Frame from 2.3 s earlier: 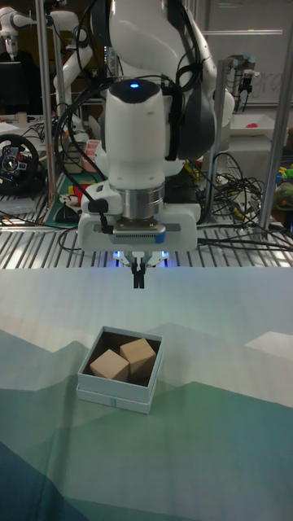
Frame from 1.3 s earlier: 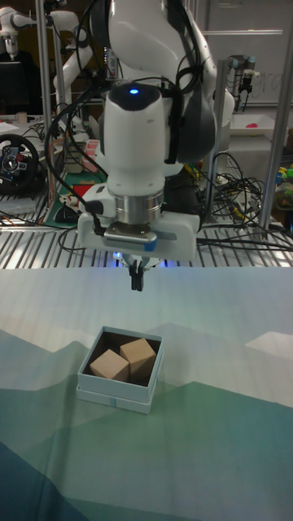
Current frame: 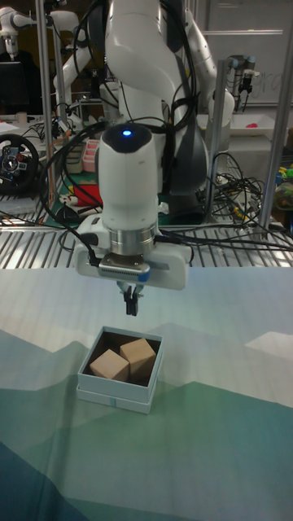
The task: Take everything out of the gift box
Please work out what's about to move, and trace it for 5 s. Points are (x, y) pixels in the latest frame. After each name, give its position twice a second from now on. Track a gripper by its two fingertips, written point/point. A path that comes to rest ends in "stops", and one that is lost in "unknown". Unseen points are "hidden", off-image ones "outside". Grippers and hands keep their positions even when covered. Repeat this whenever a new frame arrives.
robot gripper: (129, 314)/(134, 315) (132, 323)/(137, 324) (134, 332)/(139, 333) (136, 337)/(141, 338) (137, 335)/(142, 336) (137, 333)/(142, 334) (138, 333)/(142, 334) (138, 334)/(142, 335) (139, 339)/(143, 340) (138, 342)/(142, 344) (137, 346)/(141, 348)

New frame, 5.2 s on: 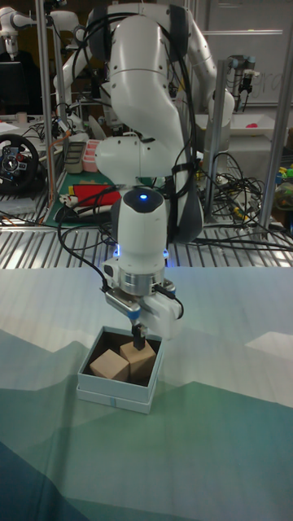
robot gripper: (137, 347)/(141, 349) (136, 348)/(139, 350) (131, 344)/(145, 354) (126, 340)/(150, 359) (125, 342)/(150, 362) (123, 344)/(150, 364) (123, 347)/(150, 367) (124, 350)/(149, 372) (124, 351)/(149, 372) (125, 352)/(148, 371) (126, 353)/(146, 369)

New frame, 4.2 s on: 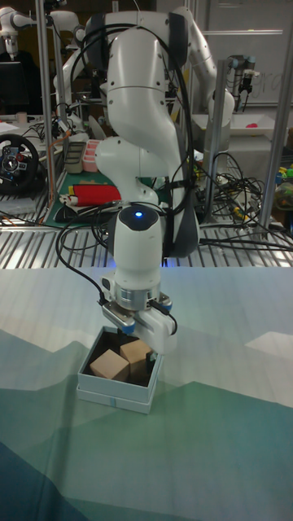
wooden cube: (138, 358) (138, 359) (138, 359) (138, 352) (137, 344) (137, 337) (136, 330) (135, 326) (135, 323) (134, 320) (133, 319)
robot gripper: (124, 351)/(149, 373) (125, 353)/(147, 371) (127, 354)/(145, 369) (126, 346)/(145, 360) (125, 338)/(145, 352) (123, 331)/(145, 344) (121, 324)/(146, 335) (120, 321)/(147, 331) (118, 319)/(147, 328) (117, 317)/(147, 325) (116, 316)/(147, 323)

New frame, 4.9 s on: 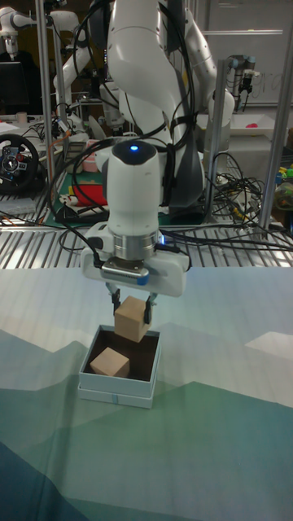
wooden cube: (133, 319) (134, 318) (135, 318) (144, 320) (165, 325) (187, 330) (191, 335) (192, 341) (192, 346) (192, 351) (190, 358)
robot gripper: (116, 315)/(147, 323) (117, 316)/(148, 322) (118, 316)/(149, 321) (127, 319)/(158, 323) (149, 323)/(180, 329) (171, 327)/(201, 334) (176, 332)/(206, 340) (176, 337)/(207, 346) (177, 342)/(207, 351) (177, 346)/(208, 355) (174, 346)/(211, 357)

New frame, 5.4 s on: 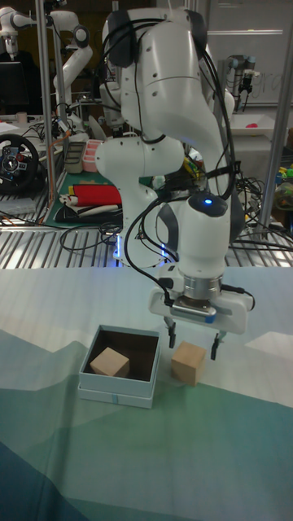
robot gripper: (172, 347)/(213, 359) (172, 339)/(213, 351) (169, 331)/(210, 344) (161, 325)/(203, 339) (146, 325)/(188, 338) (129, 329)/(171, 342) (117, 332)/(159, 345) (108, 335)/(149, 348) (102, 338)/(142, 351) (101, 341)/(141, 354) (100, 345)/(140, 359)

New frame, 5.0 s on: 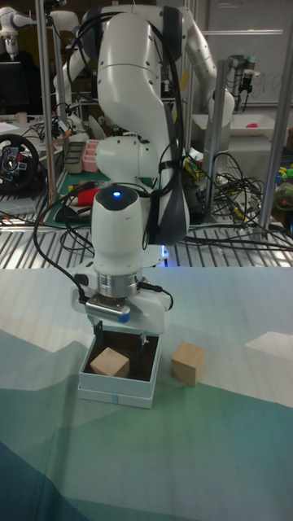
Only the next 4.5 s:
robot gripper: (100, 345)/(140, 359) (100, 348)/(140, 362) (101, 352)/(140, 366) (101, 351)/(139, 365) (100, 347)/(139, 362) (100, 347)/(138, 363) (101, 347)/(137, 363) (100, 349)/(136, 366) (98, 352)/(133, 369) (97, 355)/(131, 372)

